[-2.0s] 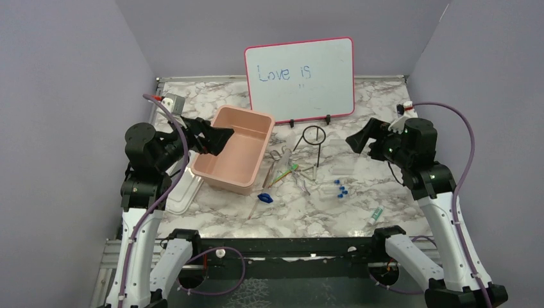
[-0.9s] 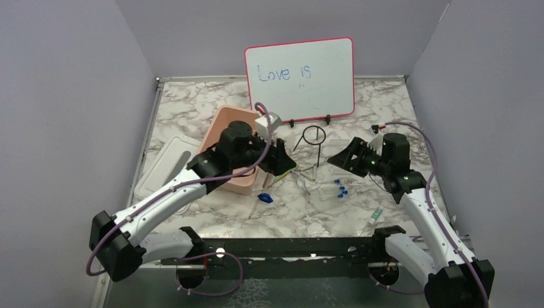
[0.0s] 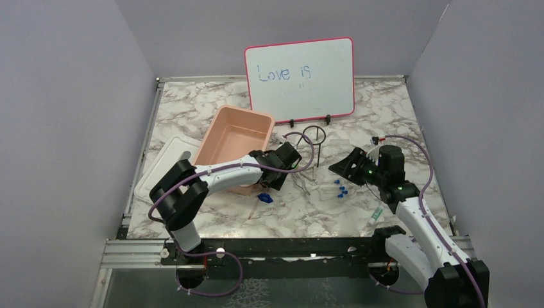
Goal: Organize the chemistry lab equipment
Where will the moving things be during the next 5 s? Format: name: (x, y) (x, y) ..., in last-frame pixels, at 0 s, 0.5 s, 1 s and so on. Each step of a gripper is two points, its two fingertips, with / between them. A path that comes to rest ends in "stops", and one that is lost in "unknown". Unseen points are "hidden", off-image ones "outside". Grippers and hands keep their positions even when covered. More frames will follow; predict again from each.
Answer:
graduated cylinder with blue base: (274, 180) (274, 179) (276, 173) (259, 141) (239, 136) (227, 145) (225, 150) stops
robot's left gripper: (268, 180)/(276, 184) (272, 182)/(275, 183) (276, 175)/(280, 177) (275, 147)/(280, 149) (223, 130)/(228, 131) (225, 145)/(228, 147) (219, 151)/(224, 154) (220, 135)/(233, 140) (240, 122)/(255, 127) (245, 127)/(261, 134) (245, 127)/(261, 133)
robot's right gripper: (330, 167)/(339, 172) (331, 167)/(340, 172) (336, 163)/(344, 168) (338, 164)/(345, 169) (335, 158)/(343, 165) (333, 159)/(341, 165) (332, 160)/(340, 166) (332, 166)/(342, 173) (312, 179)/(325, 183) (296, 191)/(309, 196) (287, 190)/(297, 198)

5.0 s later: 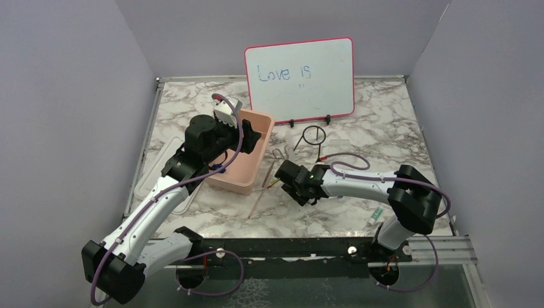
clear plastic pipette: (302, 200) (302, 200) (302, 200) (302, 200) (302, 198) (296, 185) (282, 157) (278, 155) (272, 143) (248, 144) (234, 152)
robot's left gripper: (245, 127)/(261, 133) (245, 127)/(261, 133) (245, 127)/(261, 133) (244, 127)/(261, 133) (246, 129)/(262, 135) (265, 138)/(278, 140) (275, 139)/(282, 142) (279, 146)/(280, 147) (277, 147)/(277, 147) (256, 131)/(256, 131) (232, 148)/(232, 148)
robot's right gripper: (286, 189)/(295, 197) (292, 193)/(298, 199) (295, 194)/(298, 198) (295, 197)/(296, 198) (302, 202)/(303, 203) (294, 174)/(295, 175) (279, 156)/(280, 156) (272, 157)/(273, 157) (266, 160)/(277, 157) (283, 162)/(295, 159) (286, 170)/(299, 166)

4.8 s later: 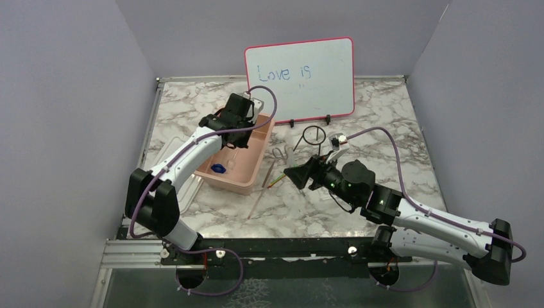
thin glass rod: (257, 202) (257, 202) (257, 202) (257, 202) (257, 202) (257, 202) (257, 202) (264, 201) (261, 163) (242, 143) (218, 145)
robot's left gripper: (244, 141)/(244, 141) (231, 154)/(231, 154) (226, 161)/(229, 162) (229, 143)/(235, 145) (227, 115)/(243, 122) (219, 121)/(240, 126) (215, 122)/(237, 126) (213, 122)/(236, 125) (211, 120)/(235, 122) (179, 115)/(204, 111) (167, 120)/(193, 113)
robot's right gripper: (285, 169)/(298, 165) (286, 171)/(298, 167) (287, 179)/(300, 176) (286, 181)/(300, 180) (274, 180)/(285, 182) (262, 189)/(271, 191) (259, 191)/(263, 192) (268, 193)/(268, 193) (268, 168)/(268, 168) (233, 135)/(233, 135) (223, 138)/(223, 138)

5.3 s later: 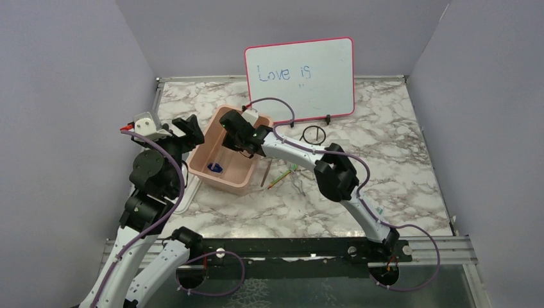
thin glass rod: (218, 147) (225, 153) (239, 152) (240, 157) stops
metal crucible tongs: (291, 168) (291, 168) (291, 168) (291, 168) (291, 168) (291, 168) (291, 168) (291, 168) (293, 164) (291, 152) (282, 131)
robot's left gripper: (168, 123)/(194, 115) (168, 123)/(194, 115) (166, 120)/(195, 112) (198, 118)/(226, 118) (219, 123)/(244, 127) (218, 124)/(243, 127) (218, 125)/(243, 128) (218, 125)/(243, 128) (220, 126)/(244, 128) (246, 137)/(264, 137) (271, 134)/(283, 134)
robot's right gripper: (224, 144)/(224, 144) (218, 147)/(225, 150) (221, 128)/(230, 130) (269, 151)/(288, 149) (291, 179)/(309, 176) (294, 191)/(305, 187) (294, 196)/(300, 194) (299, 200)/(300, 199) (301, 199)/(302, 198) (303, 183)/(303, 183) (283, 169)/(283, 169)

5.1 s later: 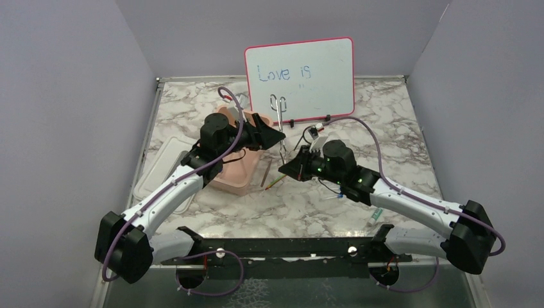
metal crucible tongs: (280, 128) (275, 122) (264, 122) (241, 139) (244, 150) (249, 154) (252, 157) stops
robot's left gripper: (274, 134)/(285, 134) (280, 129)/(281, 129) (271, 123)/(271, 123) (242, 138)/(242, 138) (246, 153)/(246, 153) (250, 160)/(253, 161) (248, 145)/(255, 148) (238, 123)/(249, 126) (232, 121)/(248, 126) (225, 119)/(243, 124) (224, 119)/(242, 124)
robot's right gripper: (280, 168)/(281, 168) (274, 166)/(274, 166) (273, 163)/(283, 161) (282, 175)/(292, 172) (282, 175)/(293, 172) (288, 174)/(299, 172) (291, 178)/(303, 178) (277, 169)/(289, 171) (279, 171)/(290, 175) (291, 139)/(309, 142) (316, 136)/(332, 138)

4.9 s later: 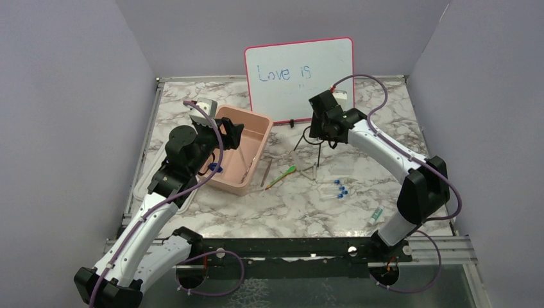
black ring tripod stand: (312, 142) (311, 142) (309, 142) (304, 131) (267, 123) (239, 119) (240, 129) (241, 139) stops
robot's left gripper: (224, 119)/(242, 123) (223, 120)/(242, 124) (222, 120)/(241, 124) (220, 119)/(239, 123) (192, 121)/(213, 117) (161, 135)/(181, 121) (163, 137)/(183, 124) (165, 137)/(185, 124) (167, 136)/(187, 123) (174, 133)/(196, 122) (209, 123)/(235, 122)
robot's right gripper: (316, 134)/(333, 136) (319, 140)/(325, 141) (322, 138)/(323, 138) (320, 116)/(321, 117) (290, 90)/(291, 90) (246, 115)/(247, 115) (247, 128)/(248, 128) (247, 129)/(248, 129) (244, 131)/(252, 128) (247, 118)/(257, 115) (291, 150)/(305, 148)

